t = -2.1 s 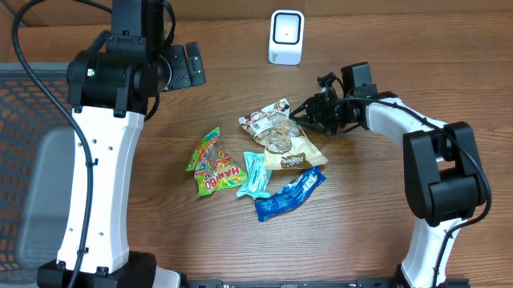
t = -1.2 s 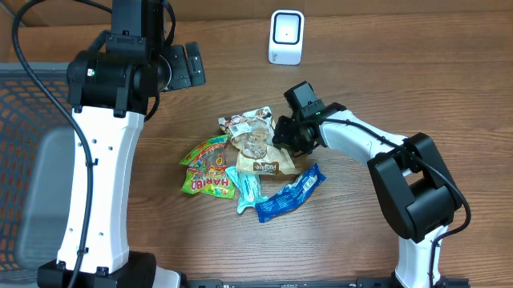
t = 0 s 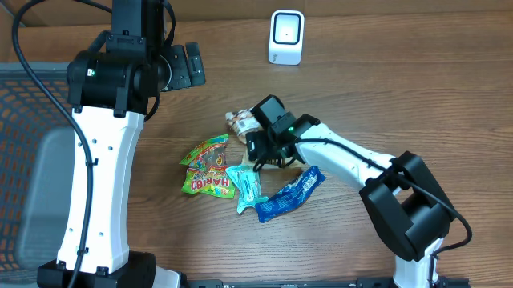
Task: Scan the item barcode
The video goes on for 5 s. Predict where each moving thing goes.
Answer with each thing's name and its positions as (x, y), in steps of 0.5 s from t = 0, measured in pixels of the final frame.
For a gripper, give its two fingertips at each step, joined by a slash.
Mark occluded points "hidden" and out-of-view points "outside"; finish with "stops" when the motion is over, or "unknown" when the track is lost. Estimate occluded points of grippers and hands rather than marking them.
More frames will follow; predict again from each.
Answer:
beige and brown snack pouch: (262, 141) (262, 134) (262, 126) (264, 126) (266, 128) (268, 130) (271, 100) (287, 89) (315, 81) (323, 81) (322, 85)
robot's left gripper: (145, 74)/(194, 64) (145, 74)/(194, 64) (145, 74)/(194, 64) (145, 74)/(194, 64) (145, 74)/(194, 64) (145, 74)/(194, 64) (145, 74)/(194, 64) (145, 74)/(194, 64) (145, 74)/(194, 64) (145, 74)/(194, 64) (145, 82)/(194, 75)
robot's right gripper: (252, 150)/(282, 146) (271, 142)/(271, 142) (274, 124)/(274, 124) (256, 122)/(287, 108) (253, 144)/(282, 129) (270, 135)/(270, 135) (273, 105)/(273, 105) (290, 99)/(290, 99) (313, 92)/(313, 92) (318, 93)/(318, 92) (319, 97)/(319, 97)

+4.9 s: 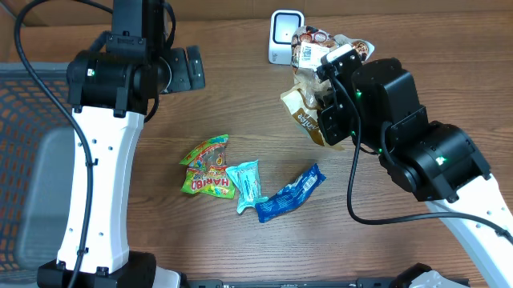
beige and brown snack pouch: (324, 84) (312, 88) (306, 109) (302, 118) (299, 121) (299, 120) (282, 122) (268, 121) (299, 108) (303, 133) (266, 159)
robot's left gripper: (146, 78)/(194, 69) (122, 93)/(176, 88) stops
robot's right gripper: (319, 97)/(319, 97) (310, 99)/(310, 99) (302, 116)/(303, 116) (296, 131)/(310, 120) (310, 89)/(345, 87) (310, 111)/(331, 121) (279, 117)/(290, 123) (276, 126)/(276, 126) (310, 103)/(310, 103) (308, 117)/(308, 117) (269, 140)/(269, 140)

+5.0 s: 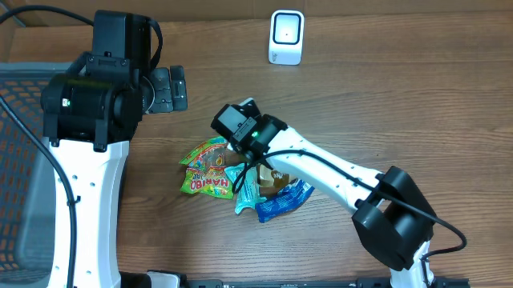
beige and brown snack pouch: (266, 159) (267, 157) (268, 154) (269, 152) (313, 130) (358, 117) (364, 123) (363, 140) stops
robot's right gripper: (269, 140)/(269, 140) (313, 107)/(313, 107) (303, 114)/(303, 114) (272, 139)/(272, 139) (321, 103)/(321, 103) (382, 97)/(382, 97) (376, 104)/(376, 104) (367, 108)/(367, 108) (350, 103)/(382, 102) (327, 109)/(357, 105) (340, 126)/(366, 124)

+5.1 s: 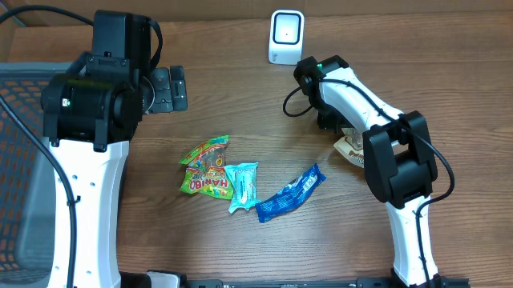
beige and brown snack pouch: (363, 140) (360, 142) (319, 115) (265, 60) (272, 52) (276, 47) (274, 49) (276, 45) (287, 41) (317, 35) (403, 29)
robot's right gripper: (341, 126)/(366, 125) (358, 128)/(364, 128) (303, 101)/(308, 100) (245, 17)/(246, 17) (276, 19)/(276, 22) (270, 28)/(271, 30) (270, 28)/(271, 30) (270, 31)/(270, 31) (274, 20)/(273, 20) outside/(310, 2) outside

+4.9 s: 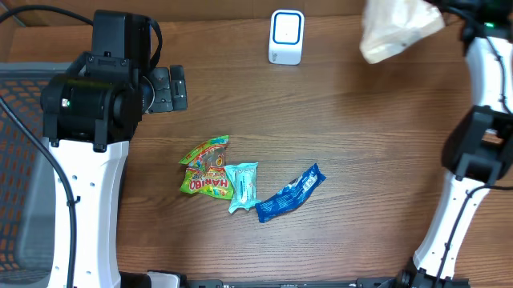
beige and brown snack pouch: (398, 22) (430, 74) (426, 107) (430, 139) (454, 152) (459, 146) stops
dark blue snack packet: (291, 195) (291, 195) (291, 195) (291, 195) (291, 195) (291, 195) (291, 196) (291, 199) (291, 200) (289, 195) (291, 132)
robot's right gripper: outside (441, 51)/(441, 56) (419, 76)/(426, 78) (436, 117)/(442, 118) (423, 105)/(459, 125) (319, 123)/(345, 127) (307, 171)/(328, 174) (314, 175)/(314, 175) (300, 170)/(328, 174) (306, 182)/(315, 182) (303, 120)/(311, 118)

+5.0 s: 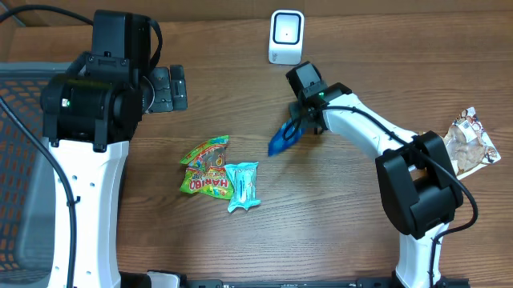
dark blue snack packet: (291, 132) (293, 120) (289, 123) (295, 130) (297, 131) (296, 132) (294, 133) (321, 118) (311, 127) stops
robot's right gripper: (303, 120)/(311, 118) (296, 106)/(314, 107) (283, 121)/(291, 125) (295, 141)/(295, 141) (297, 119)/(331, 112) (303, 121)/(316, 126) (302, 134)/(302, 134) (308, 113)/(308, 113) (287, 125)/(319, 127) (328, 93)/(345, 102) (312, 106)/(319, 110)

